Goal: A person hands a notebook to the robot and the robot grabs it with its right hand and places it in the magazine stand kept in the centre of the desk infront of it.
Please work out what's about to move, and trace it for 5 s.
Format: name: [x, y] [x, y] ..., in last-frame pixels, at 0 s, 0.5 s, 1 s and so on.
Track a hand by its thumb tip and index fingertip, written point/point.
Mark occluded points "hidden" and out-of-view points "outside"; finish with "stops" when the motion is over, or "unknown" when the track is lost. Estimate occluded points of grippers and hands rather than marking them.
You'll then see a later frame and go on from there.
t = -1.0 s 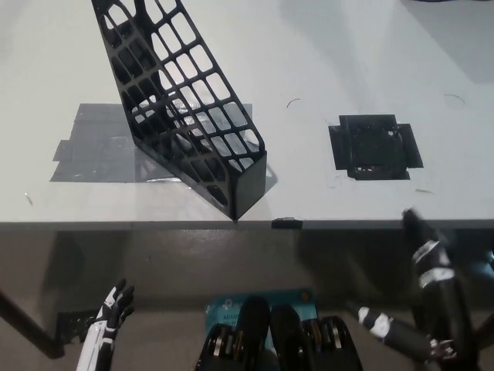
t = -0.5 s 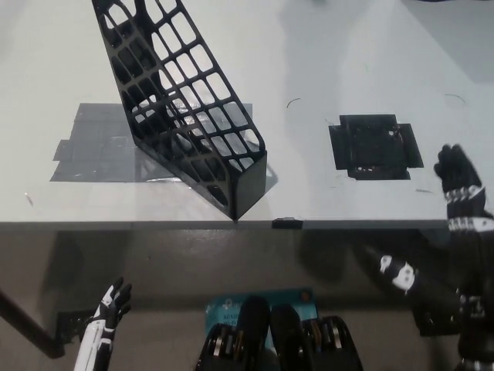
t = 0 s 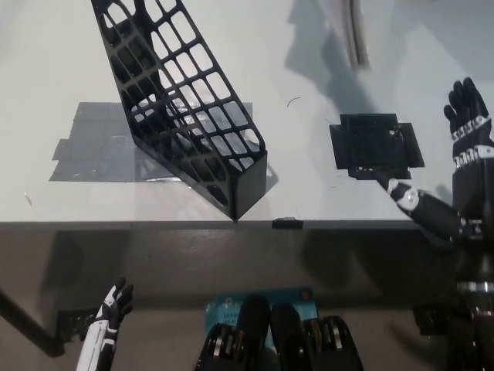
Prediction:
purple spiral notebook: [346, 12] [347, 62] [362, 65] [357, 65] [346, 60] [340, 48] [344, 23] [360, 4] [317, 6] [267, 14] [261, 17]
left robot hand: [130, 308]/[131, 286] [132, 308]/[134, 285] [134, 304]/[136, 282] [134, 301]/[137, 279] [134, 297]/[137, 276] [136, 294]/[137, 272] [138, 293]/[137, 270] [138, 290]/[137, 266] [140, 286]/[138, 262] [141, 284]/[139, 260] [142, 280]/[141, 256]
right robot hand: [375, 172]/[468, 78] [368, 139]/[457, 49] [348, 110]/[439, 20] [326, 94]/[410, 8] [308, 77]/[376, 25] [320, 58]/[362, 26] [344, 21]/[382, 3] [387, 0]/[421, 0] [339, 0]/[375, 0] [271, 0]/[310, 0] [262, 2]/[300, 0]
human hand: outside [327, 27]/[317, 80] [329, 30]/[318, 85] [323, 30]/[313, 85] [302, 27]/[292, 81] [274, 17]/[260, 66] [239, 0]/[214, 39] outside outside outside outside

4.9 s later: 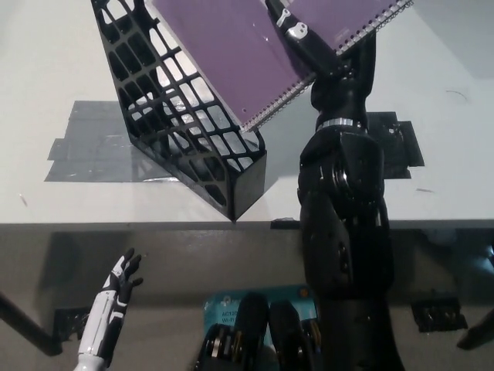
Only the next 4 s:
purple spiral notebook: [265, 15] [245, 25] [222, 36] [201, 69] [187, 89] [193, 89] stops
left robot hand: [142, 280]/[140, 256] [144, 279]/[143, 254] [145, 271]/[144, 246] [147, 269]/[145, 245] [146, 255]/[147, 232] [146, 254]/[147, 232] [147, 256]/[148, 234] [149, 268]/[149, 245] [145, 271]/[145, 248]
right robot hand: [268, 0]/[305, 0] [241, 8]/[280, 0] [213, 18]/[252, 8] [192, 63]/[242, 31] [183, 70]/[253, 0] [218, 12]/[319, 0] [338, 14]/[459, 0] [383, 230]/[476, 144] [360, 324]/[416, 241]

